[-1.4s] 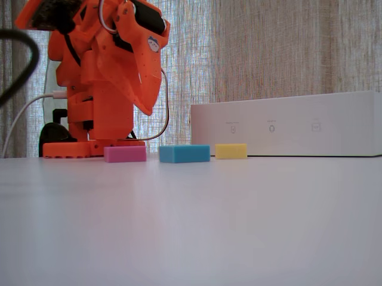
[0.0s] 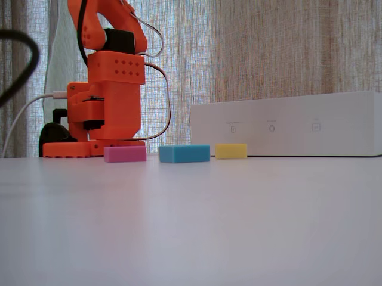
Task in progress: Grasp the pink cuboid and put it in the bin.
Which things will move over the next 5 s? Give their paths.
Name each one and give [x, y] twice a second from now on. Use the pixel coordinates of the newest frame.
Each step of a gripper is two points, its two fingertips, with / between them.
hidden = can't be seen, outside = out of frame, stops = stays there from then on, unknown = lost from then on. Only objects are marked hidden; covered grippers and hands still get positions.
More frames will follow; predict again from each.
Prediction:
pink cuboid: [125, 154] [125, 154] [125, 154] [125, 154] [123, 154] [118, 155] [148, 136] [229, 91] [294, 55] hidden hidden
orange gripper: outside outside outside [145, 147]/[142, 142] [133, 162]/[132, 155] [120, 162]/[121, 158] [152, 141]/[149, 142] [238, 90]/[222, 101] [314, 45]/[284, 69] [341, 29]/[295, 75] outside

